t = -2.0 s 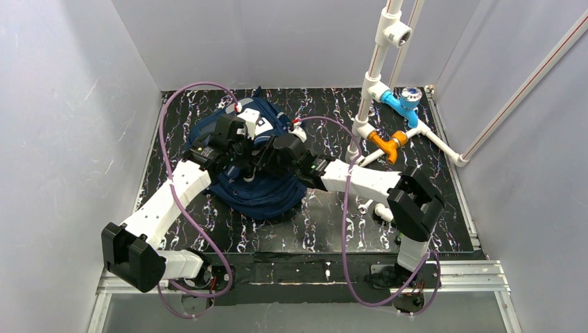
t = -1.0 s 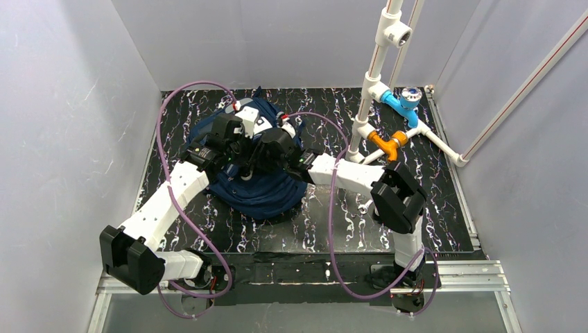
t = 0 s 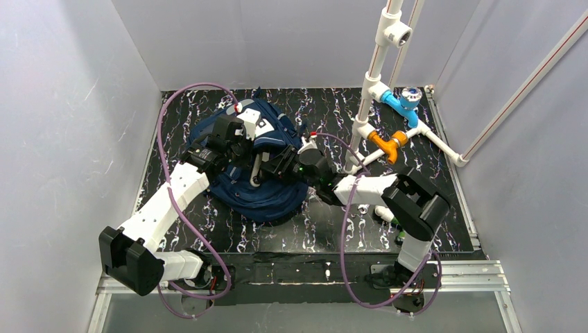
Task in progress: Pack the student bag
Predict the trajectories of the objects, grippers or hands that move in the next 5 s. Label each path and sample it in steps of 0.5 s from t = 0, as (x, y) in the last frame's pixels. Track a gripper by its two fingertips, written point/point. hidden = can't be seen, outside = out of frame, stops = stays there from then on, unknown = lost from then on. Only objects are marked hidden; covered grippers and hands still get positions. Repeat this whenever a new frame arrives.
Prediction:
left gripper: (253, 153)/(249, 157) (253, 153)/(249, 157) (253, 153)/(249, 157) (253, 153)/(249, 157) (255, 156)/(251, 161) (255, 156)/(250, 161) (254, 157)/(250, 162) (257, 159)/(253, 164) (270, 170)/(255, 174) (244, 164)/(227, 176) (239, 171)/(230, 183)
right gripper: (265, 165)/(269, 174) (268, 167)/(274, 176) (265, 170)/(271, 177) (263, 168)/(269, 175) (269, 154)/(272, 162) (258, 157)/(260, 165) (262, 158)/(266, 166) (263, 157)/(266, 165) (281, 156)/(287, 176) (267, 173)/(271, 194) (249, 191)/(253, 201)

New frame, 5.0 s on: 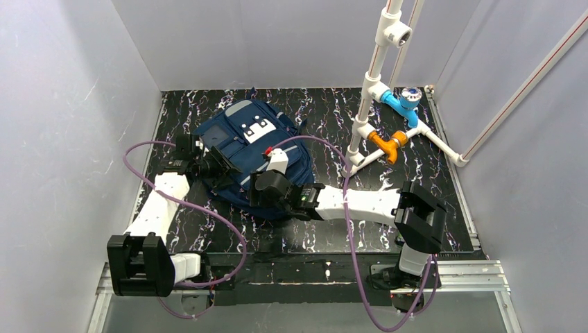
navy blue backpack: (254, 159) (254, 156) (254, 156) (254, 156) (254, 156) (254, 159) (252, 160) (252, 163) (250, 165) (248, 167) (245, 170)
left gripper: (239, 171)/(230, 183) (236, 176)/(230, 182) (235, 172)/(231, 178) (231, 172)/(227, 177) (235, 176)/(231, 179) (235, 178)/(231, 180) (231, 178)/(227, 181) (248, 177)/(231, 190) (273, 189)/(265, 197) (279, 194)/(275, 201) (266, 202)/(261, 208)
right gripper: (251, 190)/(254, 201) (231, 195)/(235, 203) (224, 198)/(227, 205) (212, 209)/(216, 215) (221, 202)/(225, 208) (266, 190)/(269, 196) (295, 163)/(297, 168) (298, 169)/(300, 173) (298, 173)/(301, 178) stops

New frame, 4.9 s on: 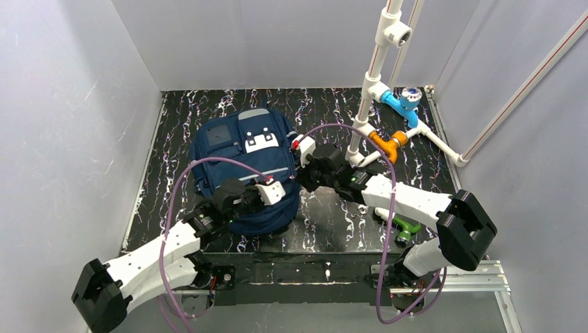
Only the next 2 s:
left gripper: (267, 201)/(263, 208) (260, 204)/(256, 211) (263, 201)/(258, 209) (234, 142)/(254, 163) (212, 115)/(246, 139)
right gripper: (297, 176)/(300, 180) (287, 165)/(290, 171) (297, 154)/(308, 175) (325, 128)/(340, 155) (351, 111)/(365, 141)

